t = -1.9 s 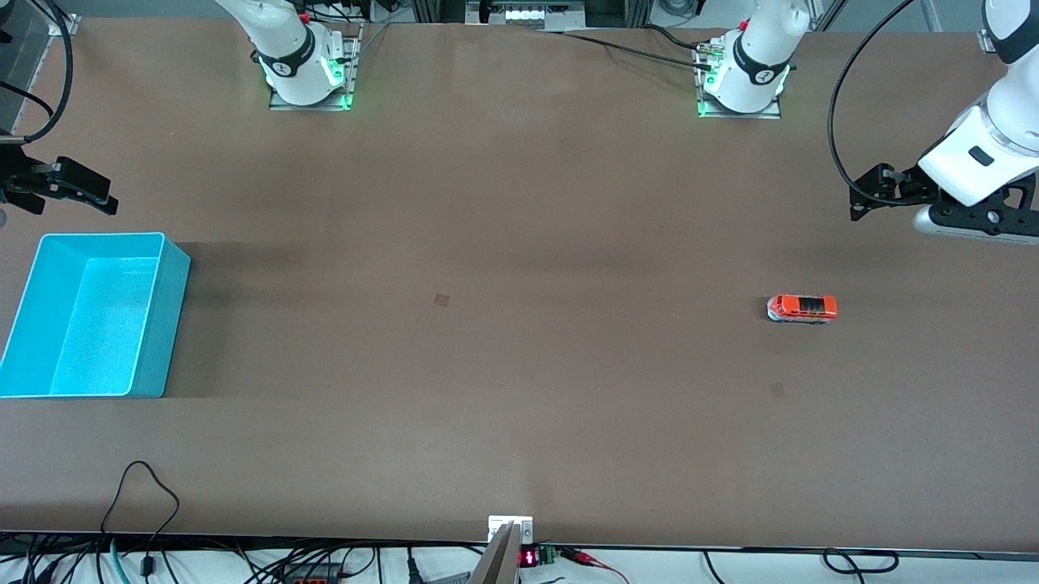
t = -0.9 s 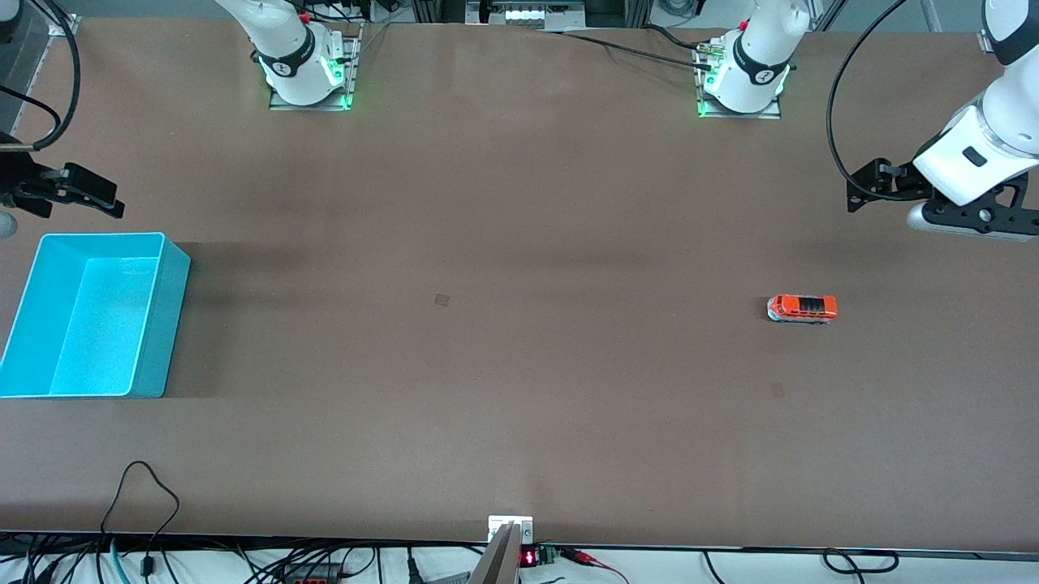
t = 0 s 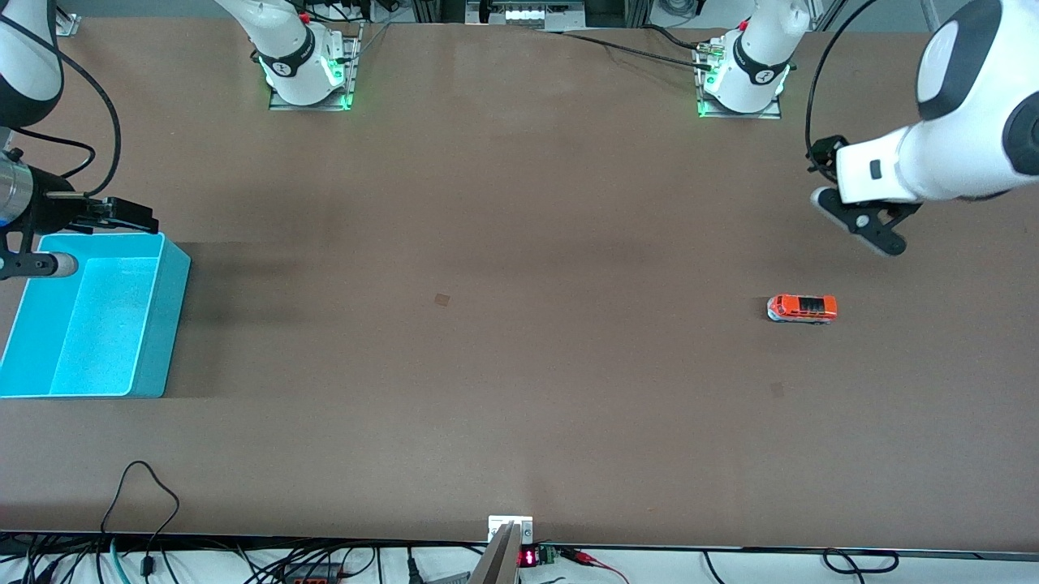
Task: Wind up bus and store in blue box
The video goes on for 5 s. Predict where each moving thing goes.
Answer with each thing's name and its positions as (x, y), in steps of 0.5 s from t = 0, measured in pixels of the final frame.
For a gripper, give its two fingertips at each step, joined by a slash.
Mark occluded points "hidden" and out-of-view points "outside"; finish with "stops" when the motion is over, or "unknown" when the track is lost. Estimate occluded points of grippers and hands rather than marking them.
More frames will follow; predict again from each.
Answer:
orange toy bus: (802, 308) (802, 308) (802, 308) (802, 308) (803, 312) (806, 313) (826, 312) (862, 309) (901, 305) (909, 305) (885, 305)
robot's left gripper: (815, 167)/(862, 200) (817, 244)/(838, 289) (829, 285)/(838, 330) (808, 291)/(816, 332) (804, 299)/(809, 323) (808, 300)/(812, 321) (824, 299)/(830, 320) (871, 296)/(877, 317) (905, 294)/(910, 315) (912, 294)/(918, 315) (902, 279)/(910, 319)

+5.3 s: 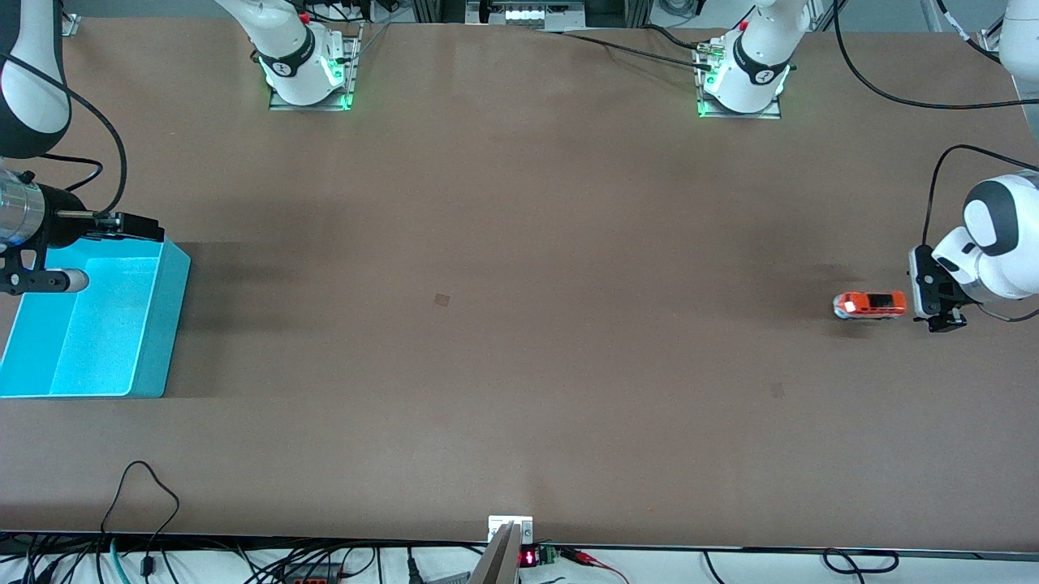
orange toy bus: (870, 305) (762, 305) (579, 305) (360, 307) (234, 308) (213, 308) stops
robot's left gripper: (911, 275)/(918, 317) (918, 266)/(926, 311) (934, 239)/(951, 285) (947, 203)/(980, 247) (919, 180)/(965, 218) (881, 185)/(942, 203) (880, 212)/(944, 211) (885, 209)/(950, 210) (888, 207)/(953, 208) (886, 198)/(951, 199) (882, 201)/(945, 201)
robot's right gripper: (100, 232)/(157, 234) (99, 232)/(157, 233) (99, 232)/(157, 233) (100, 232)/(157, 233) (101, 229)/(158, 230) (138, 241)/(192, 240) (156, 265)/(206, 258) (173, 290)/(210, 265) (183, 329)/(207, 287) (188, 325)/(203, 283) (193, 320)/(207, 279)

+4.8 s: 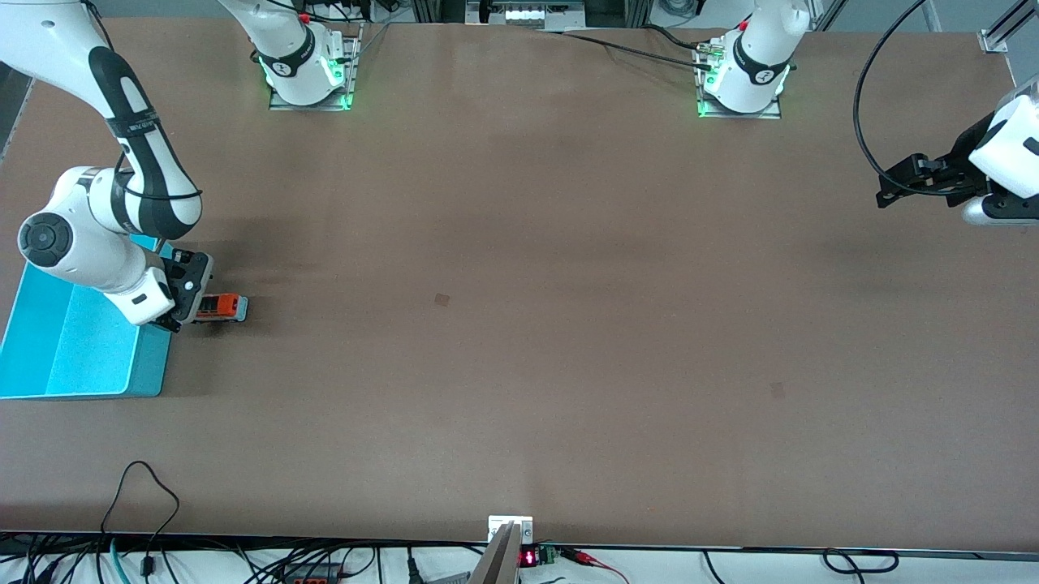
orange toy bus: (213, 308) (213, 308) (213, 308) (217, 310) (210, 308) (184, 304) (119, 301) (90, 304) (100, 311) (110, 318) (113, 320)
robot's right gripper: (189, 319)/(204, 278) (202, 325)/(216, 285) (208, 329)/(221, 290) (211, 322)/(222, 300) (220, 328)/(236, 308) (174, 319)/(201, 306) (94, 308)/(124, 304) (77, 321)/(105, 320) (93, 325)/(119, 323) (79, 326)/(125, 322) (37, 324)/(90, 319)

